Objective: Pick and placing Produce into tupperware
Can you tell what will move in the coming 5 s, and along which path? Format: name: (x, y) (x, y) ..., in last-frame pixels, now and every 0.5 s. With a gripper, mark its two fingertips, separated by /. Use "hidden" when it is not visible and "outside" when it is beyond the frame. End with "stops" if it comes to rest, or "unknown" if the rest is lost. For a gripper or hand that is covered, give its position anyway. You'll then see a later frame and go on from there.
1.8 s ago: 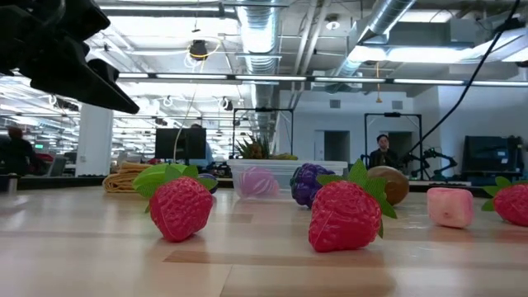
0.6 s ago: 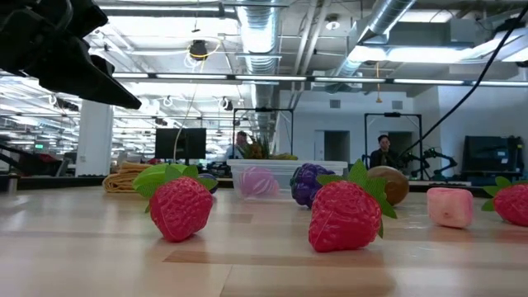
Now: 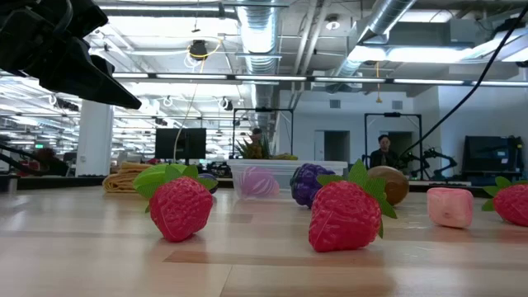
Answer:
small pink toy fruit: hidden hidden (526, 169) (490, 126) (456, 101) (430, 89) (395, 77) (353, 77) (324, 99) (305, 115) (298, 120)
robot's right gripper: outside outside outside (482, 125)/(478, 125) (447, 108)/(444, 107) (424, 91)/(422, 90) (384, 78)/(383, 77) (347, 82)/(346, 82) (318, 93)/(317, 94) (297, 124)/(297, 124) (296, 121)/(296, 122)

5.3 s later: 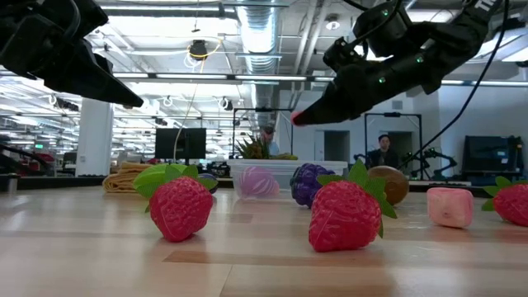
small pink toy fruit: (298, 119) (294, 106) (299, 122) (306, 139) (312, 156) (308, 161) hidden hidden hidden hidden hidden
robot's right gripper: (295, 120)/(295, 121) (289, 106)/(290, 107) (299, 129)/(300, 130) (311, 147)/(311, 148) (306, 168)/(307, 168) (306, 163)/(306, 163) (304, 157)/(305, 157) (314, 93)/(309, 98) (343, 72)/(330, 82) (361, 99)/(348, 105) (402, 59)/(381, 73)

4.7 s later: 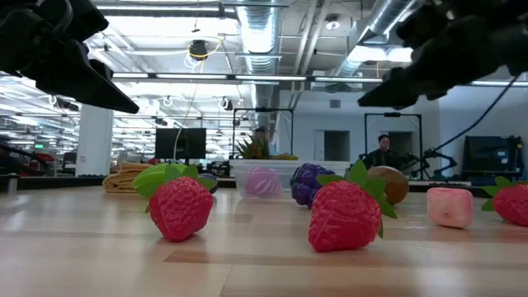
robot's left gripper: (138, 110)/(131, 106) (139, 108)/(132, 104) (146, 99)/(140, 93) (141, 102)/(130, 90) (141, 118)/(132, 114) (155, 140)/(151, 139) (164, 160)/(161, 160) (164, 167)/(159, 165) (161, 169)/(157, 168) (163, 168)/(159, 167) (166, 175)/(161, 176)
robot's right gripper: (375, 90)/(361, 99) (420, 51)/(395, 67) (416, 56)/(394, 70) (417, 61)/(395, 74) (417, 61)/(395, 75) (418, 62)/(395, 76) (418, 67)/(395, 80) stops

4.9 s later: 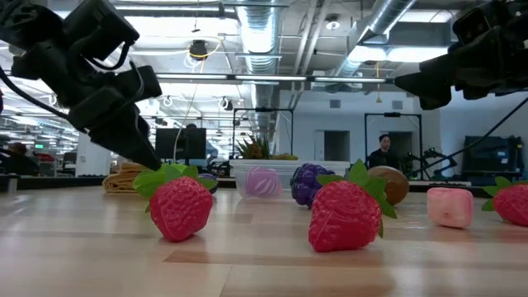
green toy vegetable: (163, 180) (163, 180) (163, 180) (165, 180) (167, 178) (176, 171) (191, 132) (222, 105) (257, 99) (281, 115) (305, 131)
robot's left gripper: (164, 170)/(159, 170) (169, 196)/(164, 200) (171, 194)/(168, 198) (171, 195)/(168, 198) (171, 194)/(169, 197) (182, 185)/(179, 187) (199, 149)/(196, 147) (234, 104)/(232, 103) (281, 116)/(281, 115) (313, 142)/(314, 141) (315, 148)/(316, 148)

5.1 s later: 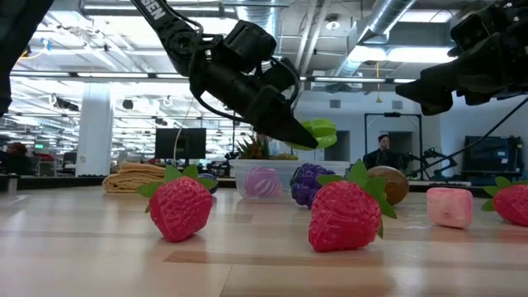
green toy vegetable: (309, 134) (312, 131) (313, 140) (312, 147) (312, 148) (311, 161) (311, 174) (311, 181) stops
robot's left gripper: (316, 147)/(317, 147) (319, 144)/(319, 143) (320, 156)/(320, 155) (317, 159)/(318, 160) (317, 159)/(318, 160) (317, 159)/(318, 160) (316, 159)/(318, 161) (324, 147)/(327, 148) (303, 148)/(302, 143) (256, 138)/(249, 133) (216, 89)/(208, 79)
robot's right gripper: (420, 77)/(397, 90) (420, 77)/(397, 90) (420, 77)/(397, 90) (420, 79)/(397, 91) (420, 78)/(397, 91) (420, 79)/(397, 91) (420, 79)/(397, 92) (420, 86)/(397, 98) (400, 100)/(391, 108) (398, 96)/(390, 105) (397, 98)/(389, 101)

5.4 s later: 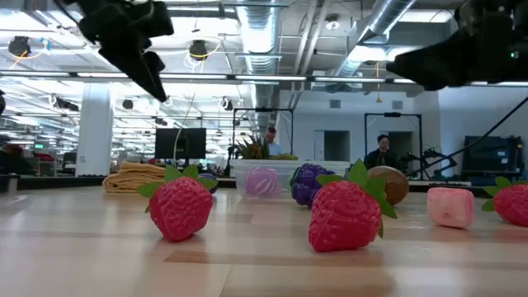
robot's left gripper: (165, 101)/(154, 92) (159, 97)/(149, 87) (171, 102)/(170, 89) (184, 134)/(185, 128) (196, 126)/(197, 122) (196, 126)/(197, 123) (196, 126)/(198, 122) (203, 115)/(205, 110) (205, 112)/(208, 105) stops
robot's right gripper: (393, 57)/(386, 65) (370, 53)/(382, 63) (344, 79)/(359, 83) (352, 127)/(369, 128) (353, 151)/(371, 152) (353, 165)/(370, 164) (353, 165)/(370, 164) (352, 164)/(368, 163) (348, 165)/(362, 164) (342, 150)/(356, 147) (349, 152)/(363, 148)

